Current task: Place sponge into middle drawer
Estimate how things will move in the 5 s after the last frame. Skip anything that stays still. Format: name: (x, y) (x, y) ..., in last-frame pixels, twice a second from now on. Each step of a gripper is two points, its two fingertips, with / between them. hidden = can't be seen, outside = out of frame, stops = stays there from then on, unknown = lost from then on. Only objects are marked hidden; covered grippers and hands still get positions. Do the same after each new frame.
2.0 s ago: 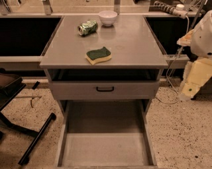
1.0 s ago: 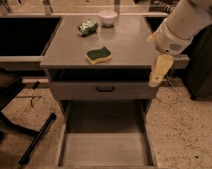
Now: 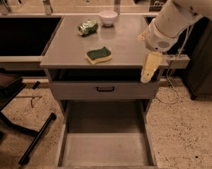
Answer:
robot gripper: (144, 81)/(138, 39) (135, 76)/(128, 35) (125, 71)/(115, 34) (115, 68)/(102, 33) (111, 67)/(98, 33) (108, 64)/(94, 32) (105, 62)/(90, 32) (104, 63)/(89, 34) (102, 64)/(87, 37) stops

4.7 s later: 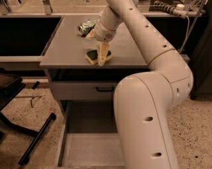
green and yellow sponge: (99, 55) (99, 55) (99, 55) (99, 55) (99, 55) (98, 54) (98, 52) (104, 46) (105, 49) (99, 70) (98, 84)
robot gripper: (101, 64)/(86, 37) (101, 64)/(87, 37) (101, 64)/(88, 38) (101, 64)/(90, 39) (99, 64)/(90, 42) (97, 60)/(91, 45) (97, 58)/(92, 45) (103, 53)/(96, 37) (106, 57)/(96, 39) (100, 78)/(90, 60) (98, 93)/(87, 76)

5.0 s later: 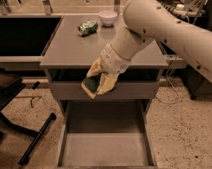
green and yellow sponge: (98, 84) (98, 86) (97, 97) (97, 107) (97, 109) (100, 116) (102, 123) (102, 124) (104, 125) (108, 131) (108, 136)
robot gripper: (98, 93)/(87, 76) (98, 94)/(88, 77) (96, 105)/(90, 87) (94, 115)/(91, 98) (94, 117)/(92, 100) (96, 123)/(95, 107) (98, 130)/(98, 114) (98, 130)/(98, 115) (101, 132)/(101, 118) (105, 137)/(106, 123) (104, 142)/(106, 129)

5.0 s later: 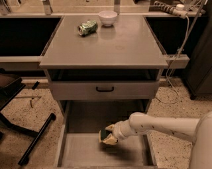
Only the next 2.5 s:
green and yellow sponge: (108, 136) (104, 140) (103, 141) (103, 141) (103, 142) (102, 143)
robot gripper: (104, 142)/(106, 129) (101, 145)/(102, 132) (100, 147)/(101, 133) (100, 147)/(101, 133) (101, 151)/(103, 129) (102, 156)/(104, 125)

